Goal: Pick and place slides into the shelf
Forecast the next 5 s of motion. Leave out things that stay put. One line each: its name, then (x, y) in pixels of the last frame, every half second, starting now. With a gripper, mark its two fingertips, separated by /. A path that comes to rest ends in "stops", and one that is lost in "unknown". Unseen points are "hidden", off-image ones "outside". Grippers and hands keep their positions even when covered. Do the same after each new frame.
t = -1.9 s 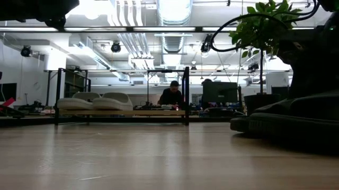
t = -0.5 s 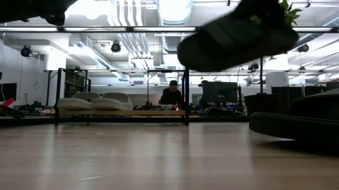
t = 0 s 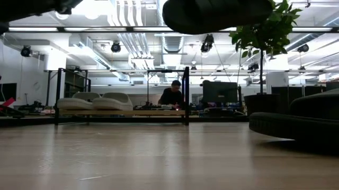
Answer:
black slide sandal: (218, 12) (215, 9) (215, 8) (216, 8) (217, 10) (217, 8) (216, 5) (216, 3) (217, 1) (208, 0) (182, 4)
robot's left gripper: outside outside/(141, 6) (146, 4)/(146, 15) (157, 5)/(155, 19) (164, 1)/(163, 15) (168, 0)/(166, 15) (170, 1)/(168, 16) outside/(172, 12) (178, 4)/(178, 10) (177, 5)/(177, 8) (161, 10)/(161, 12)

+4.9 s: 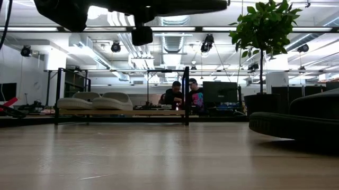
black slide sandal: (184, 2) (173, 13) (161, 9) (149, 4) (143, 5) (137, 14) (127, 35) (131, 52) (140, 51) (146, 59) (149, 67)
robot's left gripper: (163, 9)/(163, 11) (156, 19)/(156, 21) outside outside outside (128, 14)/(129, 13) (127, 38)/(128, 38) (128, 55)/(129, 56) (131, 51)/(132, 52) (135, 59)/(136, 60) (140, 73)/(141, 74)
robot's right gripper: outside outside outside outside outside outside (217, 1)/(217, 2) (217, 2)/(217, 3) (217, 2)/(218, 3) stops

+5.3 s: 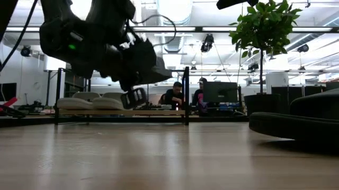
black slide sandal: (148, 71) (145, 74) (146, 74) (146, 73) (146, 73) (147, 73) (147, 73) (149, 73) (153, 76) (157, 79) (157, 78)
robot's left gripper: (138, 76)/(138, 77) (134, 79)/(135, 81) (134, 80)/(135, 81) (136, 78)/(136, 80) (136, 78)/(136, 80) (136, 78)/(137, 79) (136, 77)/(137, 79) (137, 77)/(137, 79) (137, 77)/(138, 79) (135, 71)/(139, 82) (133, 69)/(137, 79)
robot's right gripper: (217, 7)/(218, 7) (218, 9)/(218, 10) (207, 11)/(207, 12) (188, 7)/(188, 11) (168, 34)/(168, 37) (160, 43)/(160, 46) (158, 60)/(158, 64) (159, 57)/(158, 60) (160, 63)/(160, 63) stops

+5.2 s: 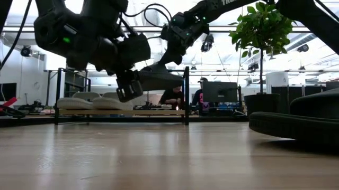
black slide sandal: (157, 78) (158, 76) (158, 74) (158, 74) (159, 74) (156, 71) (152, 64) (150, 52) (148, 39) (149, 37) (152, 35)
robot's left gripper: (132, 67)/(136, 77) (114, 42)/(120, 49) (110, 14)/(116, 16) outside (146, 29)/(146, 22) (125, 54)/(129, 47) (117, 46)/(120, 37) (117, 49)/(120, 40) (114, 44)/(116, 35) (114, 43)/(116, 34) (116, 41)/(117, 31)
robot's right gripper: (159, 63)/(159, 63) (158, 59)/(158, 59) (158, 58)/(158, 58) (159, 58)/(159, 58) (160, 59)/(160, 59) (158, 57)/(158, 57) (154, 51)/(154, 51) (153, 39)/(153, 39) (154, 25)/(154, 25) (151, 22)/(151, 22) (151, 21)/(151, 21)

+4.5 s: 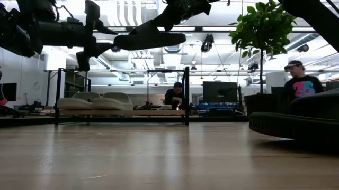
black slide sandal: (149, 37) (152, 35) (154, 33) (153, 31) (151, 31) (147, 30) stops
robot's left gripper: (114, 43)/(116, 34) (116, 41)/(117, 31) (117, 43)/(119, 35) (118, 41)/(118, 41) (117, 41)/(117, 41) (114, 36)/(114, 36) stops
robot's right gripper: (151, 22)/(151, 22) (151, 21)/(151, 21) (150, 16)/(150, 16) (150, 15)/(150, 15) (150, 17)/(150, 17) (151, 16)/(151, 16) stops

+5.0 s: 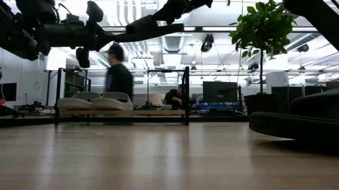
black slide sandal: (146, 30) (146, 31) (151, 36) (150, 86) (150, 101) stops
robot's left gripper: (114, 37)/(114, 37) (114, 35)/(114, 35) (113, 35)/(113, 35) (112, 36)/(112, 36) (112, 37)/(112, 37) (119, 17)/(119, 14) (137, 20)/(138, 15) (136, 41)/(136, 47) (137, 67)/(133, 77) (141, 79)/(135, 90) (145, 82)/(141, 93)
robot's right gripper: (153, 17)/(152, 18) (153, 17)/(153, 18) (154, 20)/(153, 22) (156, 23)/(155, 25) (157, 24)/(157, 26) (164, 18)/(164, 21) outside (189, 8)/(189, 10) (193, 16)/(193, 18) (192, 22)/(192, 24) (192, 22)/(192, 24)

